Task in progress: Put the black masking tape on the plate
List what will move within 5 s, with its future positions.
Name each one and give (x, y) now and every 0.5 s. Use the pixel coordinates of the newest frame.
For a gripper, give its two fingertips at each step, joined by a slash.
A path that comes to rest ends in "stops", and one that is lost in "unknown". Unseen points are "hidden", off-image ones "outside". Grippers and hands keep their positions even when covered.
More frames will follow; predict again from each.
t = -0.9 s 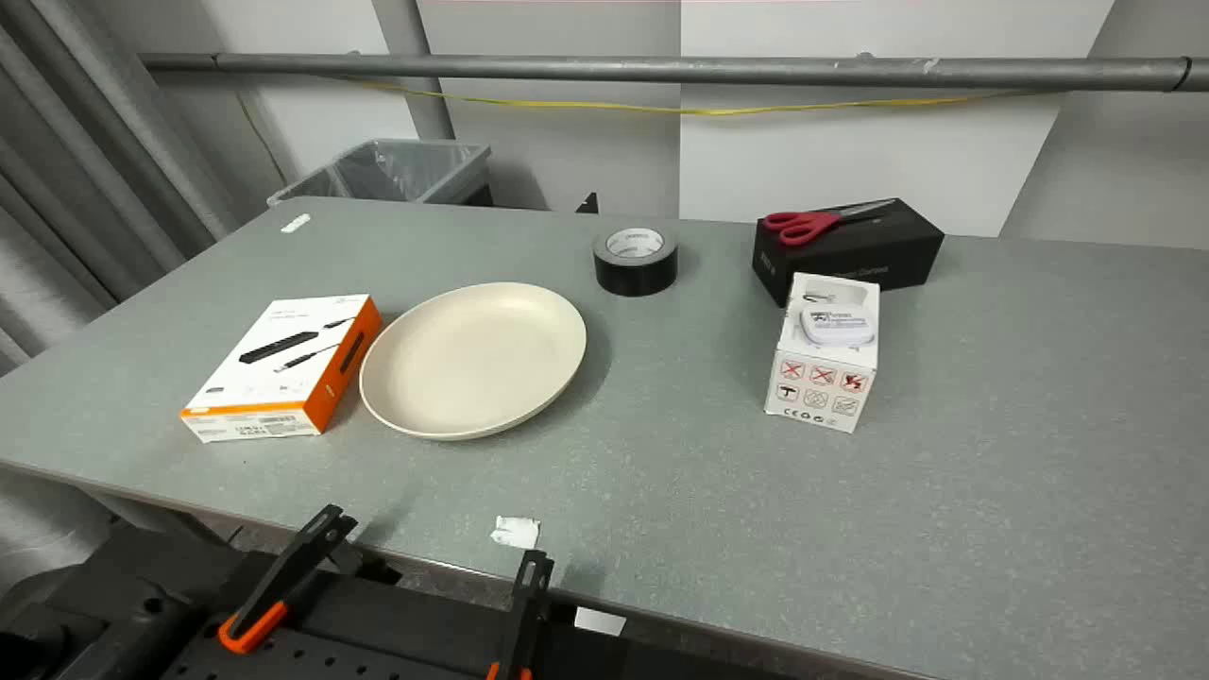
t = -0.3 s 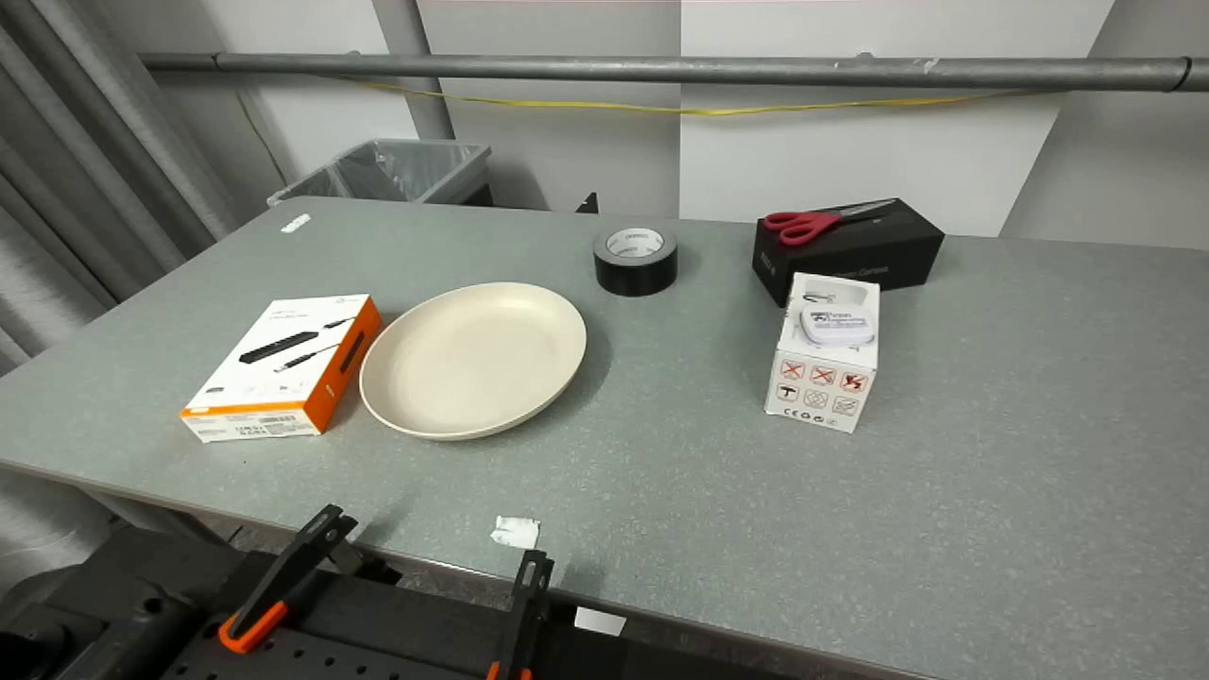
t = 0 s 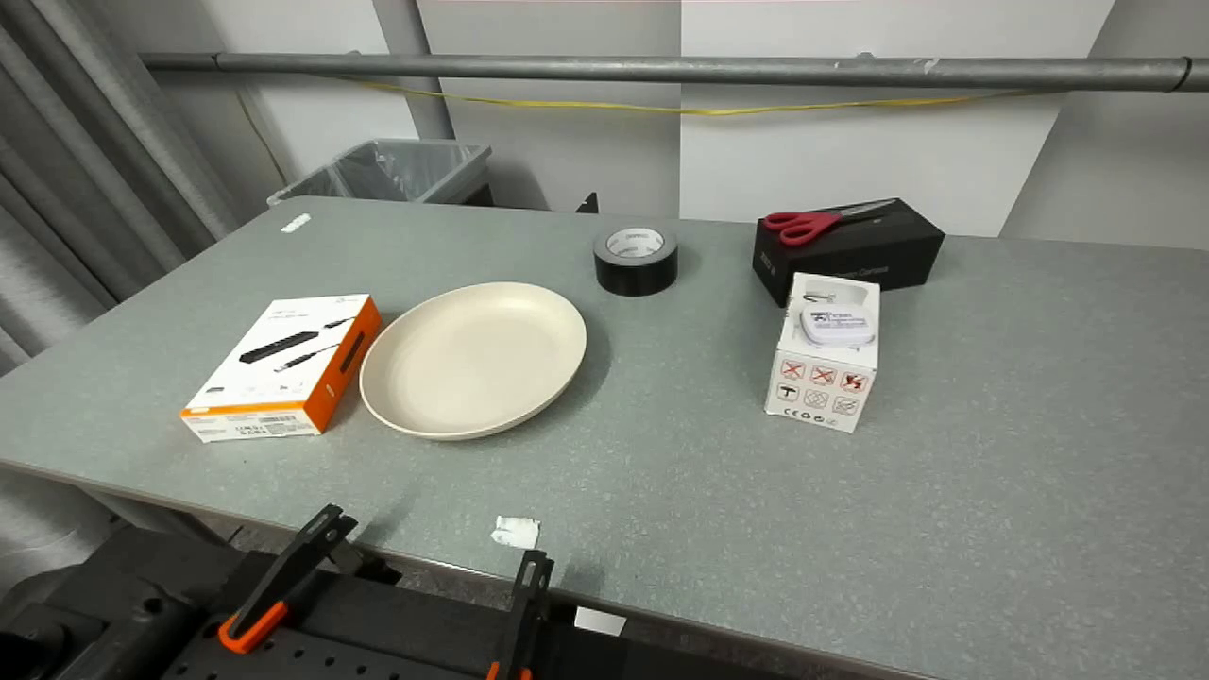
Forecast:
black tape roll: (635, 261) (635, 261) (635, 261) (635, 261) (635, 261) (635, 261) (635, 261) (634, 260) (631, 248) (615, 222) (565, 231)
robot gripper: outside outside outside outside (548, 125)/(604, 147) (561, 153)/(614, 173) (583, 199)/(630, 217) (592, 232)/(627, 248) (596, 225)/(616, 234) (580, 200)/(594, 207) (520, 210)/(539, 218)

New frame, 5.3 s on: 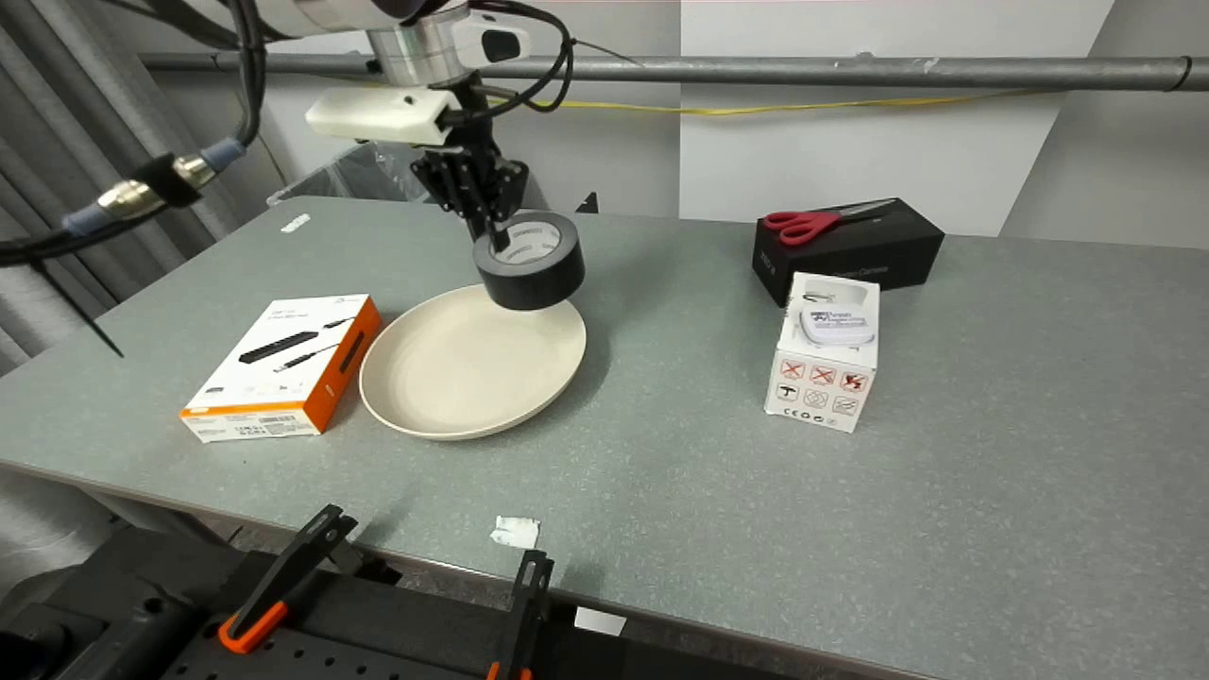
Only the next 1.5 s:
black tape roll: (529, 261) (458, 331) (469, 342) (470, 344)
robot gripper: (480, 240)/(501, 249) (403, 313)/(428, 321) (413, 331)/(442, 336) (406, 317)/(465, 317)

